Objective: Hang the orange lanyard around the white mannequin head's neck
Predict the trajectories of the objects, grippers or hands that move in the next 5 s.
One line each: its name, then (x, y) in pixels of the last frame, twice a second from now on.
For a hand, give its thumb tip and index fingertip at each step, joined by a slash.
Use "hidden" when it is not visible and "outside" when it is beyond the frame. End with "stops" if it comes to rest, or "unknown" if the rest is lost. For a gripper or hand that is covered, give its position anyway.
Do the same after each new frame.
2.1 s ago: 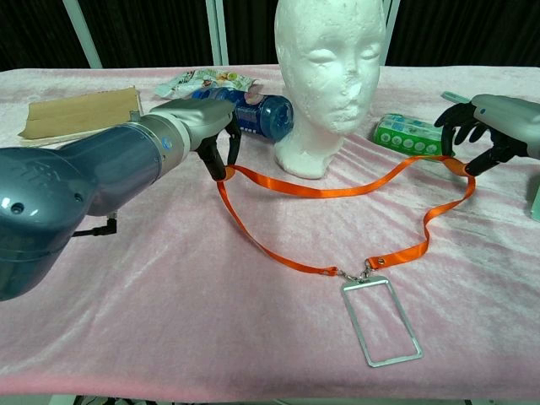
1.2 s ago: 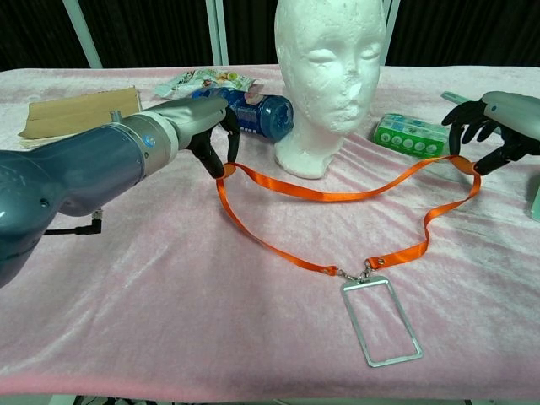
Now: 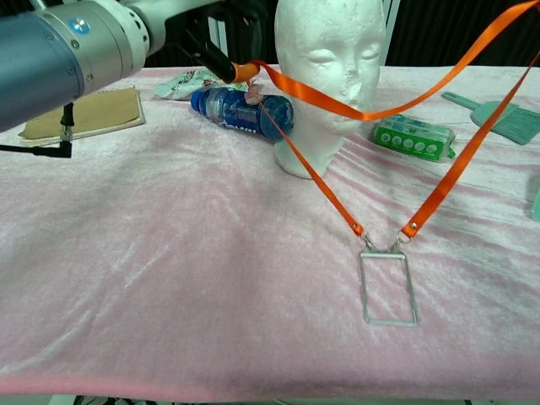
orange lanyard with badge holder: (391, 156) (361, 79) (349, 71) (346, 64) (336, 66) (333, 68) (330, 71) (330, 84) (331, 112) (319, 137) (319, 137)
left robot hand: (256, 68)/(253, 59) (229, 1)/(228, 0) outside outside outside outside (211, 9)/(208, 7) (215, 39)/(209, 26) (219, 66)/(207, 40) (207, 46)/(194, 16) (170, 25)/(163, 0)

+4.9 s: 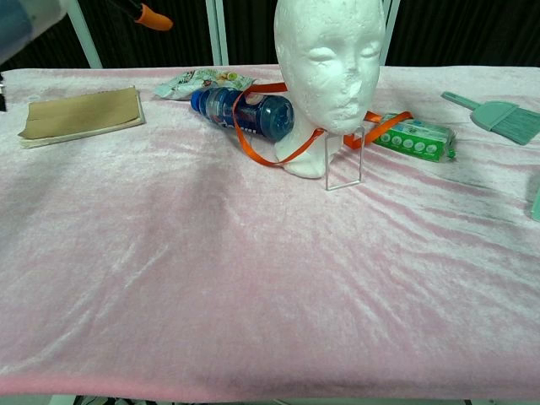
orange lanyard with badge holder: (319, 137) (319, 137) (319, 137) (319, 137) (319, 137) (319, 137) (319, 137) (319, 137) (322, 138) (331, 142) (342, 149)
right robot hand: outside outside outside (504, 171)/(468, 160) (449, 163)/(418, 157) (416, 171)/(388, 167) (385, 167)/(358, 165) (370, 172)/(344, 175) (371, 172)/(358, 185) (389, 179)/(382, 192) (410, 195)/(408, 210)

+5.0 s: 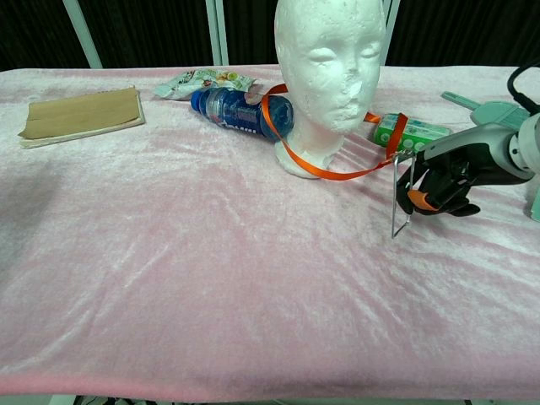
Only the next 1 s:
orange lanyard with badge holder: (342, 149) (342, 161) (341, 162)
right robot hand: (410, 195)/(408, 210) (395, 240)/(370, 207) (468, 153)/(452, 111)

